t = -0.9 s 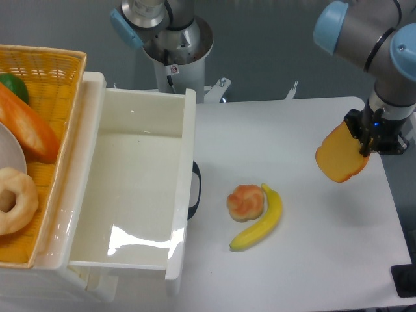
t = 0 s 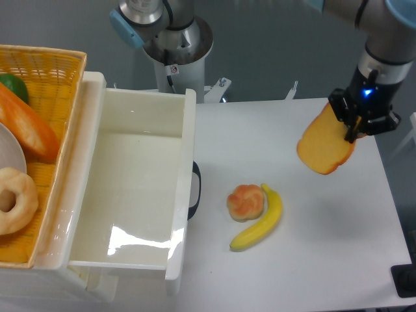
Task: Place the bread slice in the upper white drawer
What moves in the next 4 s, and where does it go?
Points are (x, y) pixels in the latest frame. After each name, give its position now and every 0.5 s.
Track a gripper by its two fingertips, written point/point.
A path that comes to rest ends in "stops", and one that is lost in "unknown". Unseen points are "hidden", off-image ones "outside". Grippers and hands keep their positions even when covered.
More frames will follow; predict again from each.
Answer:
bread slice: (326, 141) (289, 144) (249, 150) (220, 160) (191, 170) (177, 175) (180, 171) (181, 167) (181, 167)
gripper: (351, 139)/(351, 139) (317, 130)/(317, 130) (274, 141)/(274, 141) (227, 158)/(227, 158) (204, 171)/(184, 165) (221, 173)/(176, 158) (258, 164)/(211, 153) (297, 158)/(253, 143) (336, 149)/(298, 131)

